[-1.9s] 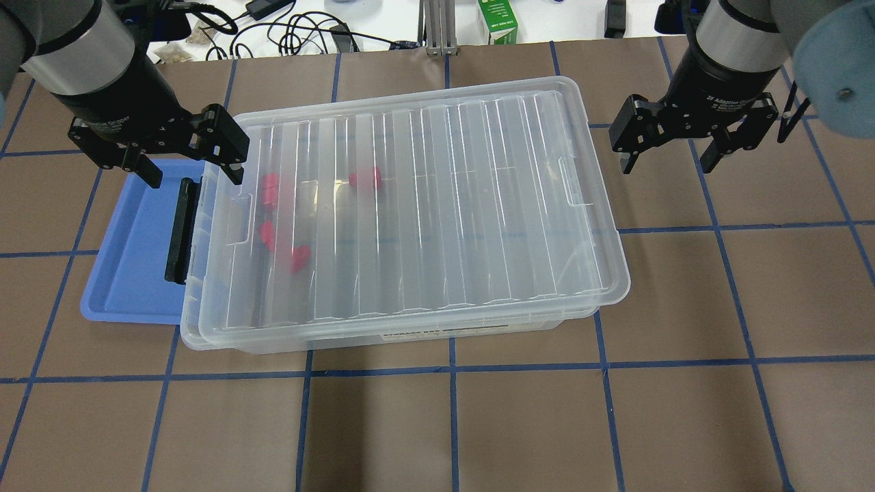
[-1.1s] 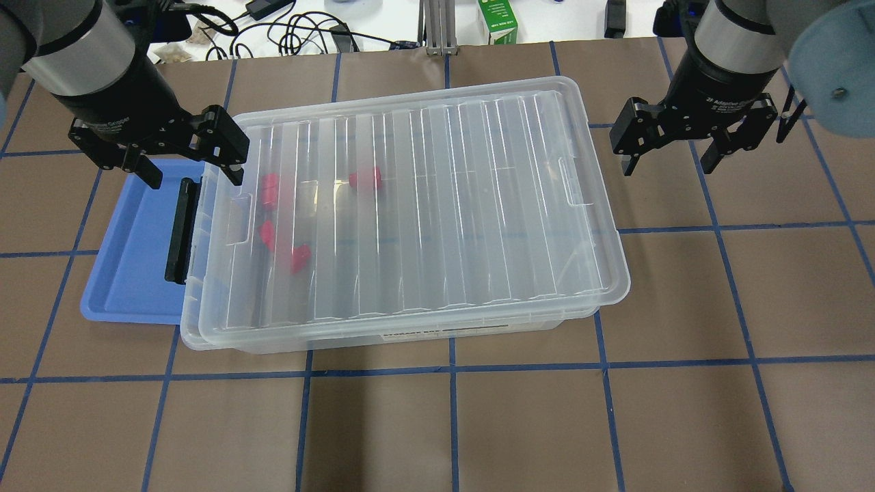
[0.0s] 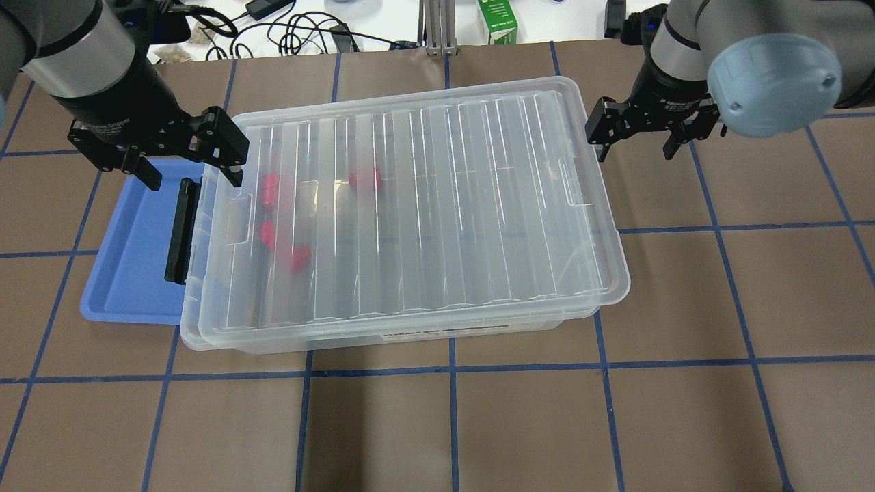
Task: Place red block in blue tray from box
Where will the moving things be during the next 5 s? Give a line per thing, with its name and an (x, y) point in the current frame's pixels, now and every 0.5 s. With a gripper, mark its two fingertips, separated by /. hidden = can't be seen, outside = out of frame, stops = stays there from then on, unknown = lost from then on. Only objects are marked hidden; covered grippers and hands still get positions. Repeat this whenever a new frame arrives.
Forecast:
clear plastic box lid: (405, 205) (405, 205) (405, 205) (405, 205) (414, 204) (441, 202) (479, 199) (515, 196) (533, 194) stops
robot's left gripper: (164, 185)/(238, 181) (163, 185)/(238, 181) (163, 185)/(238, 181) (164, 186)/(238, 182) (163, 186)/(238, 182) (163, 186)/(237, 182) (164, 186)/(238, 182) (170, 194)/(243, 191) (207, 221)/(271, 231) (250, 250)/(294, 278) (268, 257)/(304, 290)
robot's right gripper: (603, 155)/(665, 153) (592, 165)/(650, 163) (588, 169)/(644, 167) (586, 174)/(642, 172) (592, 172)/(648, 169) (622, 164)/(678, 163) (662, 160)/(719, 157) (691, 157)/(749, 155) (711, 156)/(769, 153) (718, 157)/(776, 153) (722, 142)/(782, 137)

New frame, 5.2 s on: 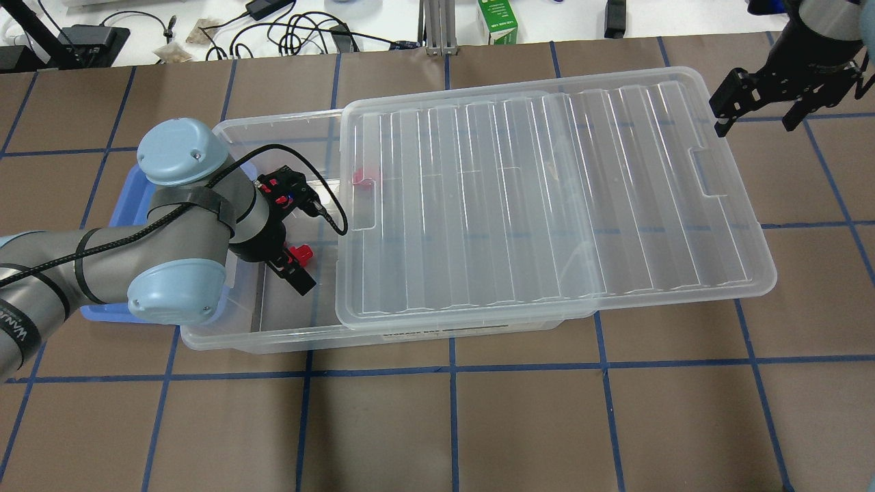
red block: (294, 258) (294, 258) (294, 258) (296, 258) (298, 258) (302, 256) (297, 244) (255, 219) (176, 194) (126, 211) (146, 227)
robot's left gripper: (276, 256)/(309, 289) (274, 260)/(306, 290) (279, 263)/(310, 292) (282, 255)/(313, 284) (285, 258)/(314, 286) (291, 264)/(307, 283) (289, 253)/(300, 264) (248, 235)/(261, 246) (146, 208)/(161, 215) (111, 229)/(126, 231) (143, 250)/(155, 252)
robot's right gripper: (721, 131)/(784, 125) (698, 128)/(769, 123) (695, 136)/(767, 130) (697, 139)/(769, 132) (697, 139)/(769, 132) (696, 139)/(768, 132) (695, 140)/(767, 133) (695, 138)/(767, 131) (694, 137)/(766, 131) (696, 139)/(767, 132) (710, 143)/(777, 137)

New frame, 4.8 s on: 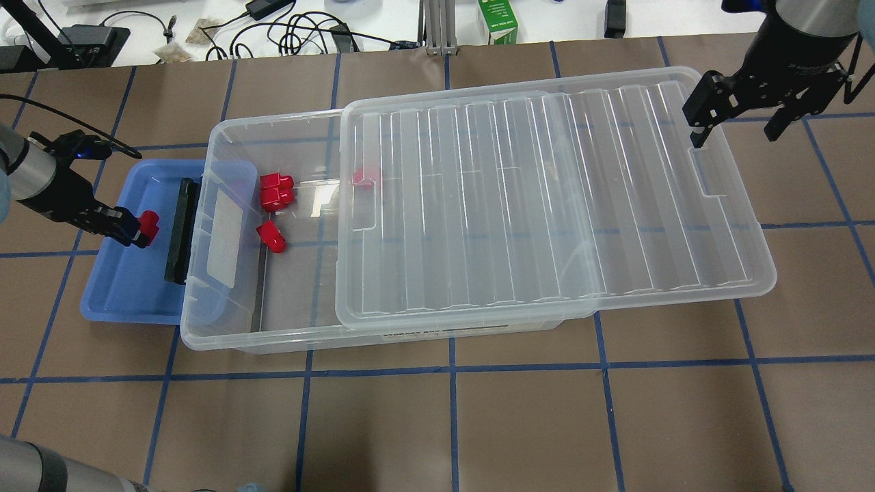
clear plastic box lid: (540, 194) (540, 194) (540, 194) (540, 194) (538, 195) (533, 196) (526, 197) (511, 198) (490, 199) (464, 200) (432, 203)
red block: (145, 227) (149, 227) (153, 242) (156, 254) stops
robot's left gripper: (134, 244)/(147, 245) (141, 247)/(154, 249) (106, 228)/(143, 233) (95, 197)/(144, 202) (183, 186)/(248, 199) (178, 185)/(250, 192) (161, 184)/(234, 186) (164, 183)/(237, 184) (168, 181)/(240, 183) stops
robot's right gripper: (698, 142)/(767, 135) (744, 142)/(808, 136) (751, 154)/(808, 146) (743, 167)/(798, 160) (738, 174)/(792, 168) (731, 182)/(784, 176) (722, 183)/(775, 178) (710, 181)/(763, 177) (687, 180)/(741, 177) (660, 181)/(715, 178) (629, 183)/(685, 181)

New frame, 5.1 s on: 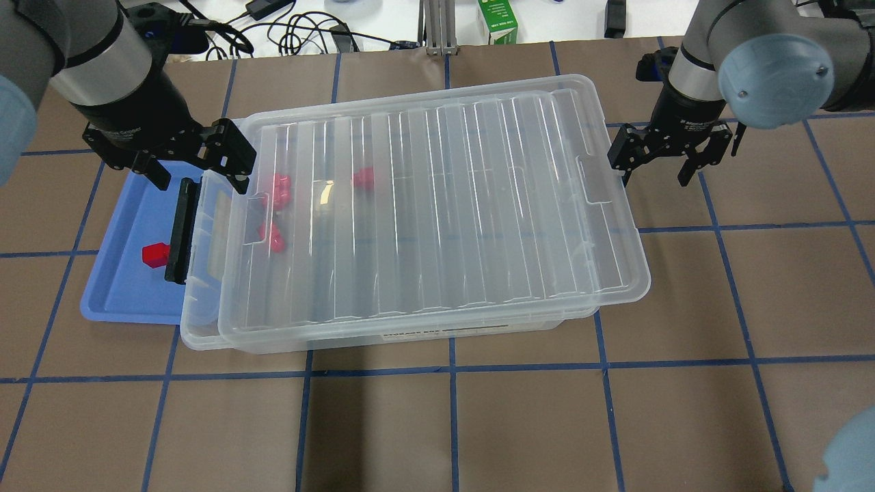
clear plastic box lid: (425, 204) (417, 204) (411, 204) stops
robot's right gripper: (624, 183)/(680, 181) (614, 184)/(670, 182) (608, 186)/(664, 184) (613, 163)/(672, 160) (628, 144)/(697, 142) (611, 158)/(681, 156) (616, 155)/(689, 153) (622, 152)/(695, 150) stops

